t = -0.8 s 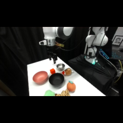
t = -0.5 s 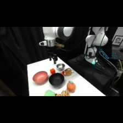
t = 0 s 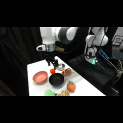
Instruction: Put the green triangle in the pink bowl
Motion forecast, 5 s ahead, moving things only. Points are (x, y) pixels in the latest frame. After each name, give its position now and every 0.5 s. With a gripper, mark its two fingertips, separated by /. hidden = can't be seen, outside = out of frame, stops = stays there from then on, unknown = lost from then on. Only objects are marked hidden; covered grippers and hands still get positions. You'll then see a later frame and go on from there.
green triangle block: (50, 94) (50, 94) (50, 94) (50, 94) (50, 94) (49, 94) (49, 94) (47, 94) (46, 94) (43, 92) (39, 85)
gripper: (50, 65)/(55, 69) (46, 71)/(53, 76) (44, 78)/(52, 82) (44, 83)/(53, 87) (45, 88)/(53, 92) (44, 92)/(52, 95) (43, 94)/(50, 97) (44, 95)/(47, 96) (45, 95)/(46, 95) (41, 92)/(42, 92) (37, 83)/(38, 84)

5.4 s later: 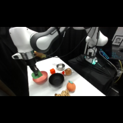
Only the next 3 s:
green triangle block: (37, 75) (38, 70) (39, 72) (41, 76) (41, 77) stops
gripper: (36, 74)/(37, 75) (37, 70)/(38, 71) (39, 72)/(39, 73) (40, 75)/(41, 76) (40, 74)/(41, 77) (39, 71)/(41, 76) (40, 68)/(42, 72)

